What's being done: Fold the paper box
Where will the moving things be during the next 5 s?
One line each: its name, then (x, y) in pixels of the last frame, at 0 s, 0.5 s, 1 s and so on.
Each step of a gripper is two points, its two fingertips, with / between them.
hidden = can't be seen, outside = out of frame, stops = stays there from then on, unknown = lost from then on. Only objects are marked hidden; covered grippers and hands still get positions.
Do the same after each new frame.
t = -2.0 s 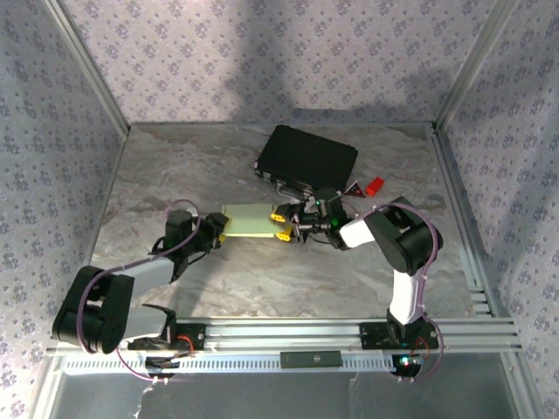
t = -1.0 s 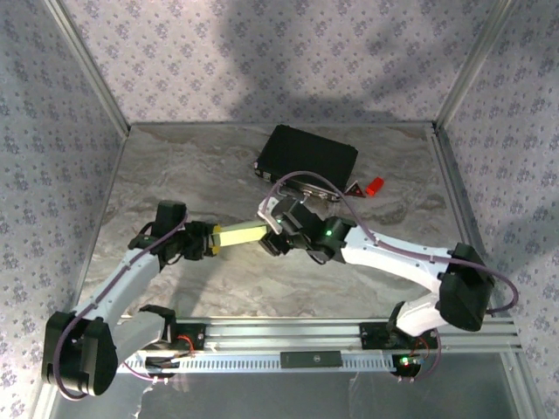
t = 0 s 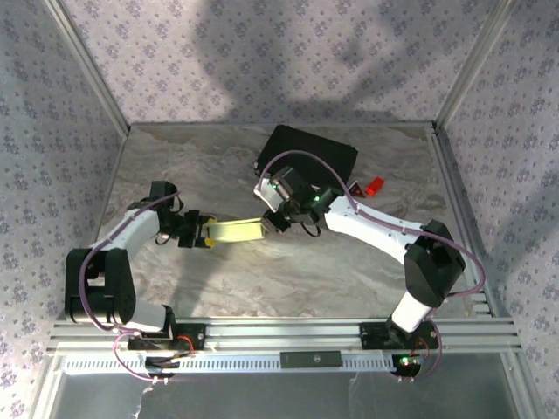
robot's left gripper: (215, 241)/(216, 229) (214, 241)/(216, 229) (214, 241)/(216, 229) (214, 240)/(215, 229) (214, 238)/(215, 226) (215, 240)/(216, 228) (218, 241)/(219, 229) (218, 240)/(218, 229) (216, 244)/(218, 217) (199, 230)/(207, 199) (176, 230)/(189, 221)
robot's right gripper: (265, 222)/(272, 213) (268, 221)/(271, 217) (266, 221)/(268, 218) (265, 221)/(265, 220) (262, 217)/(262, 217) (263, 218)/(263, 218) (265, 218)/(265, 218) (264, 222)/(265, 222) (261, 216)/(261, 216) (260, 209)/(260, 208) (260, 208)/(260, 208)

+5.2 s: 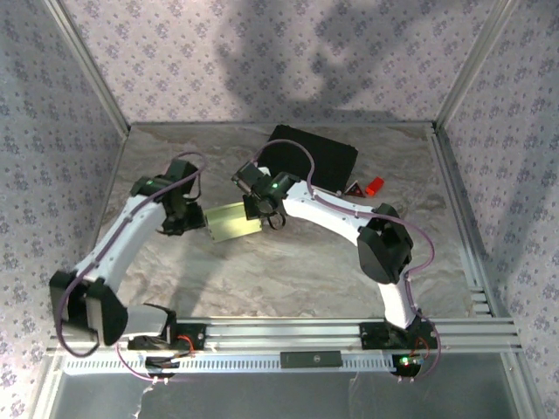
robot's left gripper: (181, 229)/(196, 225) (185, 216)/(203, 213) (183, 219)/(208, 214) (188, 229)/(213, 225) (190, 222)/(211, 218) (193, 221)/(209, 218) (195, 216)/(199, 216) (193, 218)/(205, 216) (198, 220)/(202, 219) (202, 221)/(202, 221) (205, 218)/(205, 218)

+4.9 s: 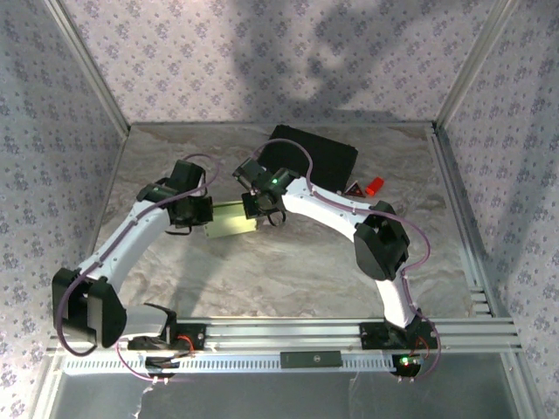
robot's left gripper: (204, 217)/(205, 217) (205, 225)/(205, 224) (203, 225)/(203, 225) (203, 225)/(204, 225) (203, 224)/(204, 224) (203, 224)/(204, 224) (202, 224)/(203, 224) (198, 225)/(210, 221) (190, 224)/(204, 214) (198, 226)/(206, 220) (200, 228)/(204, 224)
robot's right gripper: (257, 209)/(257, 209) (257, 209)/(257, 209) (253, 210)/(260, 209) (252, 210)/(265, 208) (248, 188)/(259, 190) (250, 198)/(256, 199) (250, 201)/(256, 200) (248, 202)/(255, 201) (248, 202)/(254, 201) (249, 202)/(255, 202) (252, 209)/(261, 207)

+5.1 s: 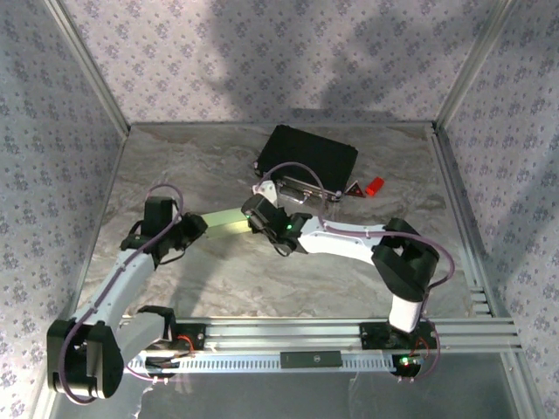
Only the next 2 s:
robot's left gripper: (201, 229)/(205, 226) (205, 237)/(208, 234) (184, 244)/(205, 225) (142, 229)/(172, 215) (147, 222)/(178, 215)
robot's right gripper: (255, 211)/(264, 209) (256, 217)/(263, 215) (280, 218)/(305, 216) (387, 214)/(421, 225) (382, 218)/(412, 224)

